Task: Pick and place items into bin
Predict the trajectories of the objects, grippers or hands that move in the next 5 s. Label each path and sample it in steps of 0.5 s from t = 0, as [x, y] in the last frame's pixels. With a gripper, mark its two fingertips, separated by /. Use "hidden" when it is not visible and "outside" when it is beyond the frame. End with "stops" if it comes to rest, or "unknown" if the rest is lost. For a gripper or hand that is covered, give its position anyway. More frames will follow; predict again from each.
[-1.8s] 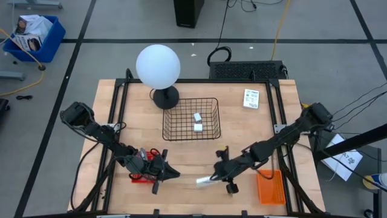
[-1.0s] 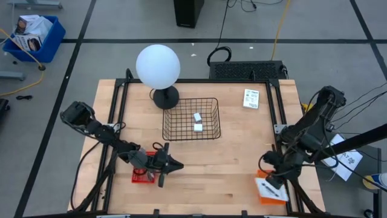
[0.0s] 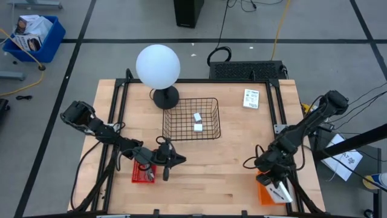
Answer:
white product box: [278, 191] [271, 188] [267, 191] stops
white product box: [251, 99] [251, 99] [251, 99] [251, 99] [251, 99] [251, 99] [251, 99] [252, 100] [246, 105] [241, 118] [239, 133]
robot's right gripper: [278, 189]/[279, 189] [272, 187]/[276, 185] [270, 180]/[274, 179] [243, 150]/[245, 148] [236, 129]/[237, 128] [239, 109]/[239, 109] [243, 99]/[243, 99] [249, 101]/[249, 101] [244, 109]/[244, 109] [243, 123]/[243, 123] [248, 137]/[248, 137]

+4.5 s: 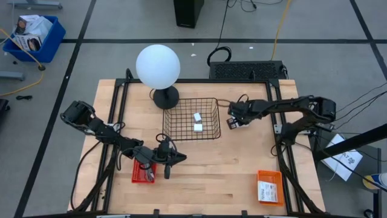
white product box: [241, 118] [239, 133] [238, 147] [226, 163] [209, 175] [208, 174] [207, 173] [206, 172] [205, 175] [203, 178] [202, 178]
robot's left gripper: [187, 157]/[187, 158] [187, 158]/[187, 159] [187, 158]/[187, 159] [187, 158]/[187, 159] [186, 162]/[186, 163] [183, 175]/[183, 175] [194, 179]/[194, 179] stops
robot's right gripper: [243, 123]/[243, 123] [248, 137]/[248, 137] [244, 153]/[244, 153] [230, 167]/[230, 167] [212, 180]/[212, 180] [206, 180]/[206, 180] [213, 172]/[213, 172] [216, 166]/[216, 166] [211, 171]/[211, 171] [206, 183]/[206, 183] [206, 180]/[206, 180]

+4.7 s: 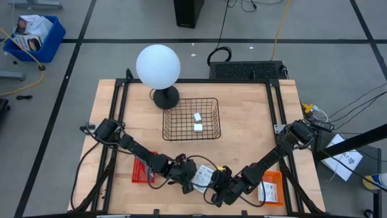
white product box: [203, 179] [202, 178] [202, 177] [202, 177] [200, 173] [201, 172] [203, 172] [205, 176] [208, 188] [209, 187] [205, 176]
robot's left gripper: [196, 175]/[196, 175] [195, 176]/[195, 177] [196, 176]/[196, 176] [197, 173]/[197, 174] [198, 175]/[198, 175] [201, 176]/[201, 177] [203, 175]/[204, 176] [205, 175]/[205, 176] [208, 177]/[208, 177] [203, 190]/[203, 191] [199, 187]/[200, 188]
robot's right gripper: [206, 181]/[206, 181] [204, 180]/[204, 180] [202, 180]/[202, 180] [202, 179]/[202, 179] [201, 175]/[201, 175] [202, 174]/[202, 174] [204, 176]/[204, 176] [206, 180]/[206, 180] [209, 181]/[209, 181] [213, 188]/[213, 188] [208, 176]/[208, 176]

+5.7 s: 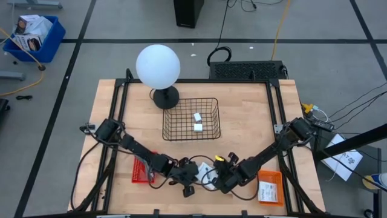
white product box: [207, 176] [204, 178] [204, 180] [201, 183] [200, 179] [200, 178] [201, 178] [201, 177] hidden hidden hidden
robot's left gripper: [197, 180]/[197, 180] [195, 179]/[196, 179] [196, 177]/[196, 178] [197, 174]/[197, 175] [197, 173]/[198, 174] [197, 173]/[198, 173] [196, 172]/[196, 172] [198, 171]/[198, 171] [202, 174]/[202, 174] [204, 177]/[204, 178] [204, 177]/[204, 178]
robot's right gripper: [215, 168]/[215, 168] [209, 173]/[209, 173] [209, 176]/[209, 176] [206, 180]/[206, 180] [204, 178]/[204, 178] [202, 175]/[202, 175] [200, 173]/[200, 173] [198, 171]/[198, 171] [200, 169]/[200, 169] [227, 158]/[227, 158] [229, 167]/[229, 167]

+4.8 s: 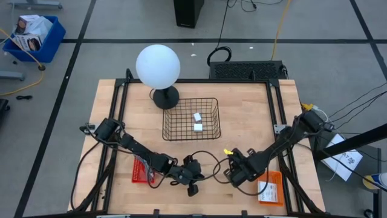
white product box: hidden [238, 165] [233, 167] [227, 170] [225, 171] [224, 171] [218, 173] [211, 177] [208, 178] [206, 179] [203, 180]
robot's left gripper: [204, 178]/[204, 178] [204, 177]/[204, 178] [204, 177]/[204, 178] [204, 177]/[204, 178] [206, 177]/[206, 177] [208, 166]/[208, 166] [204, 170]/[204, 170] [199, 173]/[199, 174] stops
robot's right gripper: [235, 162]/[235, 162] [229, 165]/[229, 165] [239, 166]/[239, 166] [220, 171]/[220, 171] [220, 172]/[220, 172] [239, 167]/[239, 167] [229, 168]/[229, 168] [217, 170]/[217, 170] [213, 173]/[213, 173] [212, 172]/[212, 172] [210, 175]/[210, 175]

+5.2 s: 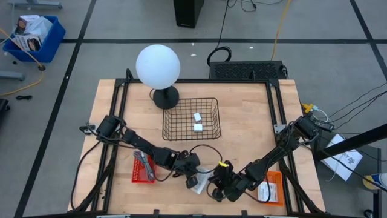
white product box: [201, 180] [201, 177] [204, 179] [207, 181] [209, 179] [210, 177] [202, 174] [190, 173] [186, 171] [188, 175] [192, 179]
robot's left gripper: [198, 171]/[199, 172] [199, 169]/[200, 169] [199, 171]/[199, 171] [201, 174]/[201, 174] [206, 173]/[206, 173] [208, 171]/[208, 171] [214, 166]/[214, 167] [205, 173]/[206, 173] [193, 181]/[193, 182] [185, 169]/[186, 170] [187, 173]/[187, 173]
robot's right gripper: [207, 175]/[207, 175] [207, 173]/[207, 173] [204, 171]/[204, 171] [203, 172]/[203, 172] [205, 172]/[205, 172] [207, 172]/[207, 172] [213, 171]/[213, 171] [212, 172]/[212, 172] [196, 176]/[196, 176] [198, 179]/[198, 179] [203, 181]/[203, 181]

